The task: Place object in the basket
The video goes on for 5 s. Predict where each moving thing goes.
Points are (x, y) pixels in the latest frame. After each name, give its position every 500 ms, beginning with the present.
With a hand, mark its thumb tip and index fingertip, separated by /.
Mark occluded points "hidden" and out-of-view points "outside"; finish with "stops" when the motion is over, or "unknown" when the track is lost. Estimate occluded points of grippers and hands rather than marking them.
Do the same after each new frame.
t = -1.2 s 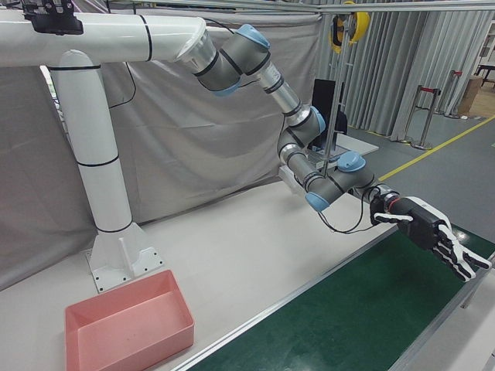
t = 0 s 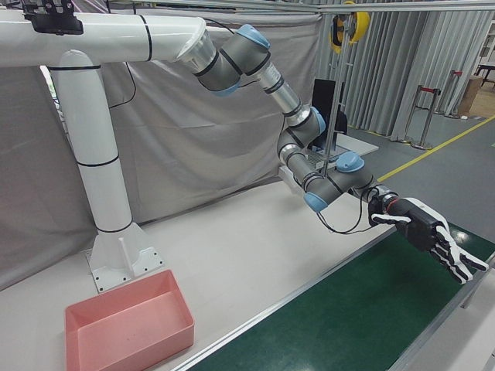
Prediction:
yellow-capped drink bottle: hidden hidden hidden hidden hidden hidden hidden hidden hidden (217, 369) (235, 366)
five-fingered robot hand: (373, 217)/(487, 268) (370, 221)/(482, 274) (369, 223)/(481, 277) (369, 224)/(480, 278) (368, 225)/(479, 279) (368, 225)/(479, 280) (368, 225)/(479, 280) (367, 227)/(479, 283) (365, 230)/(479, 289) (362, 233)/(479, 296) (336, 254)/(450, 331)

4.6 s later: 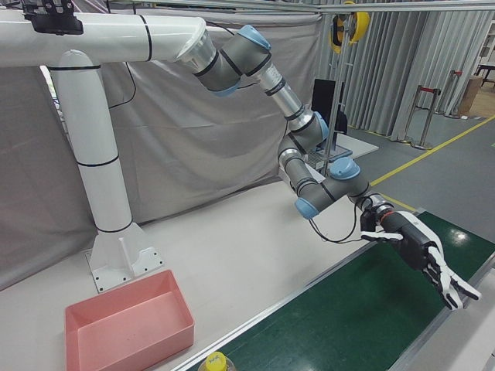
yellow-capped drink bottle: (217, 369) (240, 365) (262, 358) (281, 348) (296, 338) (294, 329) (259, 308) (223, 289) (169, 285) (115, 282) (115, 296)
five-fingered robot hand: (362, 234)/(480, 297) (330, 259)/(443, 340) (300, 277)/(404, 367) (280, 285)/(371, 369) (270, 295)/(342, 367) (267, 325)/(280, 342) (234, 302)/(244, 321) (200, 281)/(205, 301) (152, 272)/(148, 298) (104, 263)/(90, 295) (102, 255)/(75, 304)

